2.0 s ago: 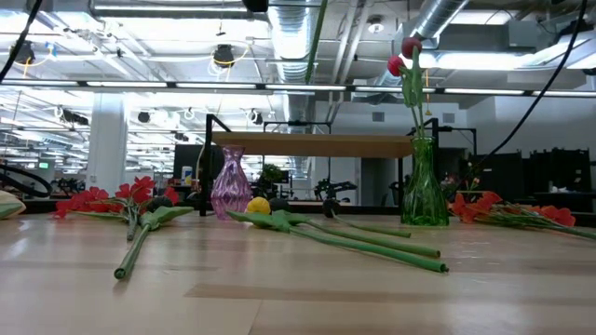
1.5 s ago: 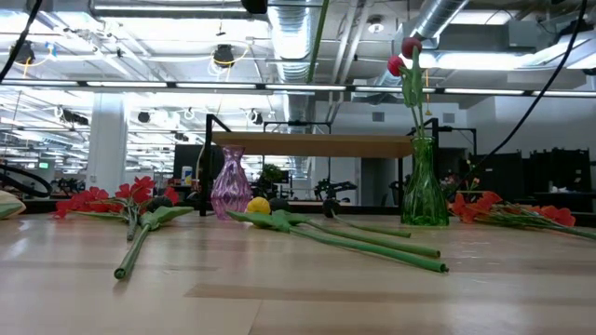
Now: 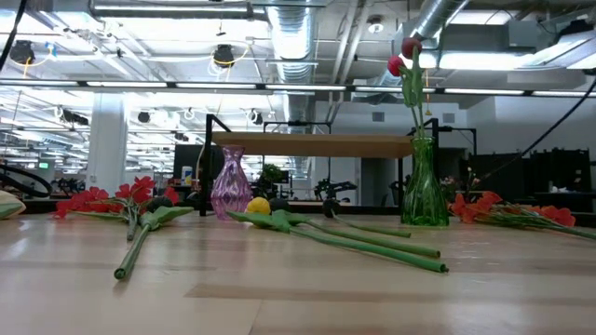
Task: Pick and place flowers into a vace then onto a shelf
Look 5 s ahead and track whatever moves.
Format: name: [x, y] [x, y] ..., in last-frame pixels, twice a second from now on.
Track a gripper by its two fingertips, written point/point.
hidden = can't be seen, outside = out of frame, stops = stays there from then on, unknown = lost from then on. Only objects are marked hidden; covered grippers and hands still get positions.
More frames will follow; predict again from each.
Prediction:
yellow tulip: hidden hidden [415, 51] [414, 60] [413, 68] [407, 77] [400, 85] [409, 84] stops
robot's left gripper: outside outside outside outside outside outside outside outside outside [192, 10]/outside [166, 134]/[144, 139]
robot's right gripper: outside outside [412, 20]/[412, 20] [407, 33]/[407, 33] [408, 40]/[409, 41] [408, 43]/[411, 47] [422, 45]/[425, 55] [451, 23]/[442, 41] [440, 31]/[430, 52] [429, 62]/[420, 79] [430, 64]/[421, 81]

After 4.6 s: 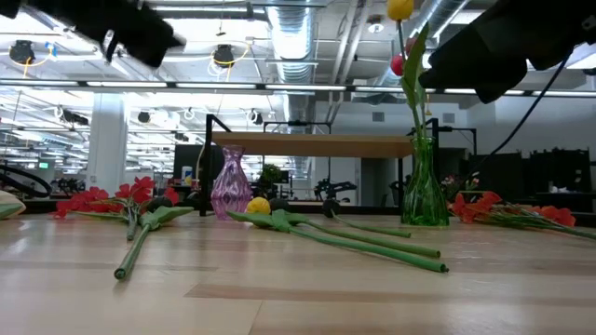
black tulip: [149, 228] [149, 228] [149, 228] [149, 229] [155, 230] [173, 218] [194, 203] [210, 163] [234, 121] [264, 105] [292, 80]
robot's left gripper: [181, 53]/[163, 40] [171, 148]/[150, 156] [173, 186]/[148, 198] [160, 209]/[135, 219] [157, 217]/[138, 224] [141, 223]/[141, 223] [166, 195]/[166, 195] [200, 132]/[200, 132] [224, 84]/[224, 84] [273, 54]/[273, 54] [288, 37]/[288, 37]
robot's right gripper: [429, 65]/[420, 82] [430, 65]/[421, 81] [433, 73]/[424, 88] [435, 78]/[425, 91] [435, 79]/[426, 93] [435, 79]/[426, 92] [435, 79]/[426, 92] [435, 75]/[426, 89] [406, 29]/[400, 50] [358, 25]/[359, 43] outside/[346, 26]

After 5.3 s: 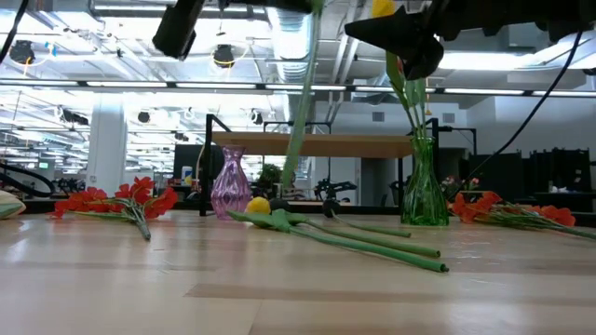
black tulip: [309, 61] [336, 48] [368, 11] [354, 28] [356, 4] [342, 5] [348, 8] [364, 15] [397, 79] [419, 104] [424, 105]
robot's left gripper: [311, 8]/[311, 8] [327, 17]/[327, 17] [332, 11]/[332, 11] [333, 9]/[333, 9] [335, 6]/[335, 6] [335, 7]/[335, 7] [332, 10]/[332, 10] [329, 18]/[329, 18] [344, 2]/[340, 11] stops
robot's right gripper: outside/[345, 29] outside/[345, 11] outside/[336, 10] outside/[334, 16] outside/[332, 15] [335, 2]/[335, 2] outside/[335, 3] outside/[337, 1] outside/[335, 7] outside [336, 4]/[336, 4]

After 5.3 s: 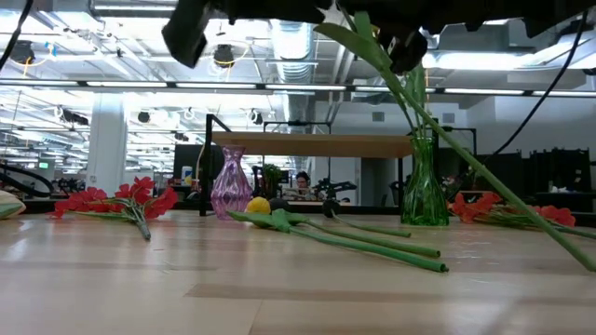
black tulip: [424, 111] [461, 83] [499, 55] hidden hidden [424, 17] [429, 23] [428, 35] [411, 56] [395, 71] [386, 74]
robot's left gripper: [324, 5]/[319, 15] outside outside outside outside stops
robot's right gripper: [336, 4]/[336, 4] outside outside outside outside outside outside outside outside outside outside/[431, 6]

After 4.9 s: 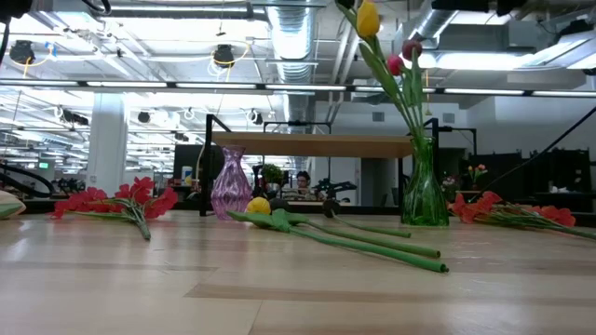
robot's right gripper: outside/[433, 4] [420, 12]/[423, 20] [403, 59]/[407, 61] [392, 65]/[397, 67] [388, 68]/[393, 70] [386, 70]/[390, 72] [385, 69]/[388, 71] [385, 68]/[387, 69] [386, 69]/[386, 69] stops

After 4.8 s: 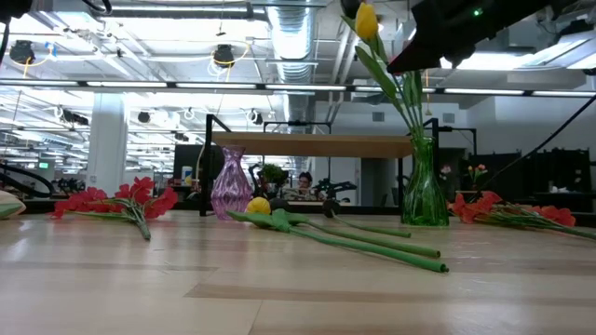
yellow tulip: [392, 90] [393, 90] [393, 89] [394, 89] [395, 88] [408, 86] stops
black tulip: [387, 80] [389, 85] [391, 90] [395, 95] [399, 98] [402, 99] [403, 98] [405, 96] stops
robot's right gripper: [390, 69]/[390, 69] [394, 79]/[394, 79] [399, 88]/[399, 88] [404, 96]/[404, 96] [407, 102]/[407, 102] [409, 105]/[409, 105] [410, 106]/[410, 106] [409, 106]/[411, 106] [416, 104]/[418, 105] [446, 97]/[446, 99] [511, 107]/[509, 114]

